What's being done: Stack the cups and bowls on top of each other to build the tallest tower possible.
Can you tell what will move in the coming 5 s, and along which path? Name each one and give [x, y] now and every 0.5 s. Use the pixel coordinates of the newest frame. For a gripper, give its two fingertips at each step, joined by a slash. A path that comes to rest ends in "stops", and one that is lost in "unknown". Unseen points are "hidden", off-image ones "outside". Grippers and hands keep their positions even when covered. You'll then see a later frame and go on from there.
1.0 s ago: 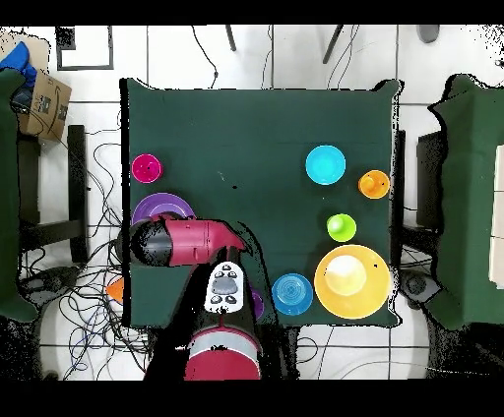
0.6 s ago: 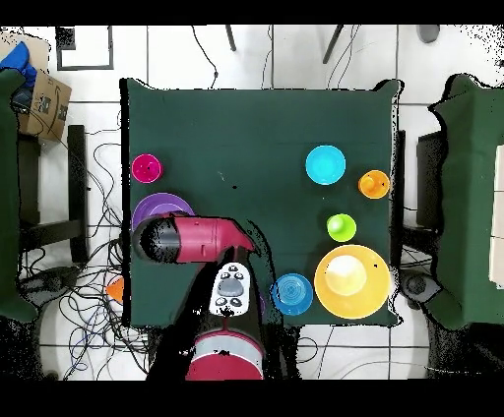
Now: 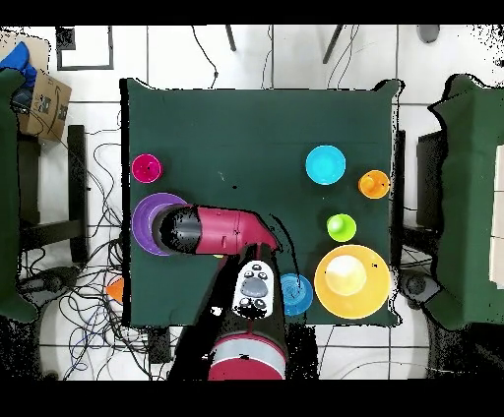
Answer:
gripper: [203, 215]/[219, 217] [214, 214]/[229, 216] [217, 222]/[233, 225] [209, 231]/[224, 233] [206, 235]/[221, 237] [204, 236]/[219, 238] [203, 228]/[219, 230] [204, 226]/[219, 229] [205, 228]/[219, 231] [209, 233]/[224, 236] [210, 235]/[224, 239]

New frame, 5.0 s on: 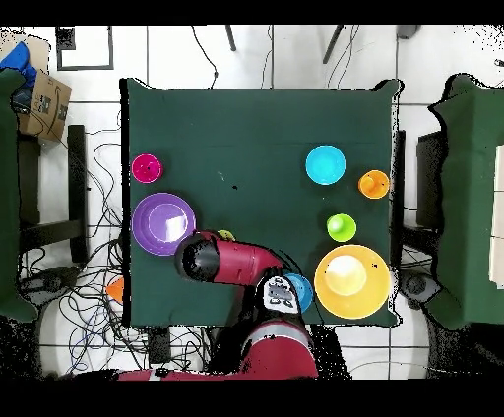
yellow-green cup: [221, 244] [221, 244] [221, 244] [221, 244] [221, 244] [220, 244] [220, 244] [225, 245] [228, 245] [229, 238] [230, 233]
gripper: [210, 235]/[224, 239] [210, 235]/[224, 239] [209, 241]/[223, 244] [208, 240]/[221, 243] [207, 240]/[221, 243] [205, 241]/[219, 244] [206, 241]/[219, 244] [214, 237]/[214, 237] [216, 235]/[216, 235] [219, 227]/[219, 227] [220, 223]/[220, 223]

